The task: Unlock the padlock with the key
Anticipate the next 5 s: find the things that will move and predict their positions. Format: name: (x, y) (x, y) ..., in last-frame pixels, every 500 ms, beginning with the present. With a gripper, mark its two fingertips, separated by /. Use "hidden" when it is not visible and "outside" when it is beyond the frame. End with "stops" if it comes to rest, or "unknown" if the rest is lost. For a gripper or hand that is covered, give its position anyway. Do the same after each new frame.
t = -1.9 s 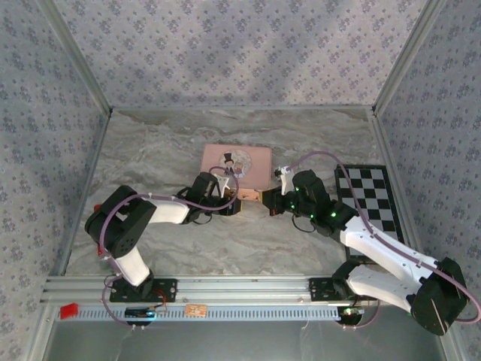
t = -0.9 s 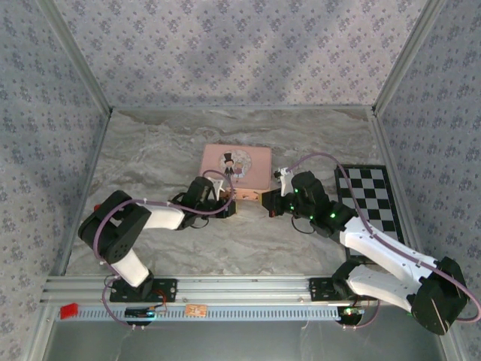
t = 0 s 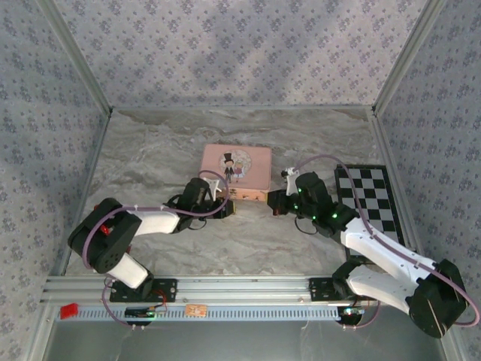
small metal key: hidden hidden hidden (255, 215) (250, 215) (244, 216) (241, 217) (240, 216) stops
robot's right gripper: (267, 195)/(267, 195) (268, 200)/(268, 200) (264, 209)/(264, 209) (259, 217)/(259, 217) (253, 218)/(253, 218) (246, 219)/(246, 219) (242, 219)/(242, 219) stops

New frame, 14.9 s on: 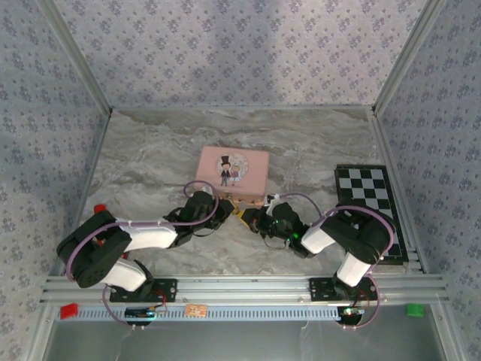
robot's right gripper: (240, 214)/(240, 214) (241, 213)/(241, 213) (242, 210)/(244, 213) (251, 203)/(258, 209) (254, 219)/(268, 211) (248, 229)/(260, 214) (241, 229)/(249, 216) (234, 228)/(242, 216) (234, 226)/(239, 217) (233, 221)/(237, 216) (234, 220)/(237, 216)

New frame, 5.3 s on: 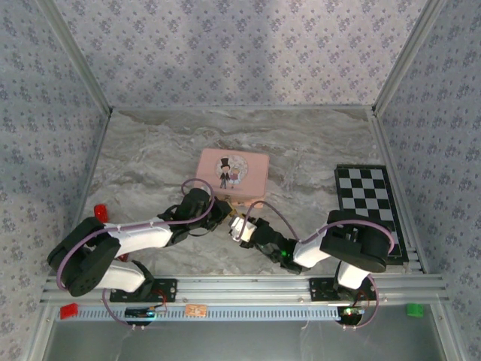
small metal key: hidden hidden (238, 213) (239, 214) (239, 216) (240, 218) (240, 221) (237, 222) (234, 224) (231, 226) hidden
robot's left gripper: (231, 210)/(232, 208) (231, 209)/(232, 208) (231, 205)/(232, 204) (231, 206)/(232, 205) (234, 207)/(235, 206) (233, 211)/(234, 210) (234, 213)/(235, 212) (231, 214)/(232, 214) (226, 218)/(229, 215) (211, 220)/(222, 213) (175, 197)/(194, 186)
robot's right gripper: (236, 219)/(238, 216) (237, 218)/(237, 217) (237, 213)/(237, 213) (240, 215)/(240, 215) (241, 216)/(241, 216) (241, 220)/(241, 220) (243, 223)/(243, 223) (243, 224)/(244, 224) (244, 222)/(252, 220) (248, 218)/(257, 216) (237, 216)/(249, 215)

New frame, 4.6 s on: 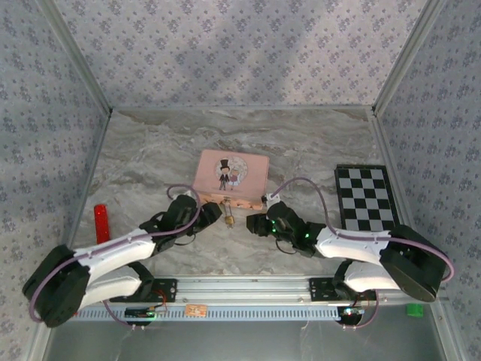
pink tin box: (232, 178) (232, 178) (232, 178) (232, 178) (232, 178) (233, 178) (239, 176) (242, 172) (243, 170) (245, 169) (246, 167)
brass padlock: (229, 217) (229, 216) (229, 215) (230, 213) (231, 213) (234, 213) (245, 211) (253, 207) (254, 206) (255, 204) (258, 199)
small metal key: (231, 226) hidden hidden hidden hidden hidden hidden hidden (251, 215) (252, 212) (255, 207)
robot's left gripper: (208, 218)/(219, 210) (173, 192)/(192, 182) (179, 185)/(200, 176) (181, 187)/(201, 178) (181, 187)/(201, 177) (183, 189)/(203, 178) (190, 194)/(210, 184) (201, 200)/(221, 190) (194, 191)/(216, 180) (198, 187)/(220, 176) (201, 186)/(223, 175)
robot's right gripper: (248, 218)/(257, 216) (237, 215)/(249, 214) (228, 217)/(241, 216) (225, 215)/(233, 214) (230, 216)/(232, 215) (235, 214)/(236, 214) (246, 211)/(247, 211) (254, 205)/(255, 205) (254, 202)/(254, 202) (255, 199)/(255, 199) (258, 195)/(258, 196)

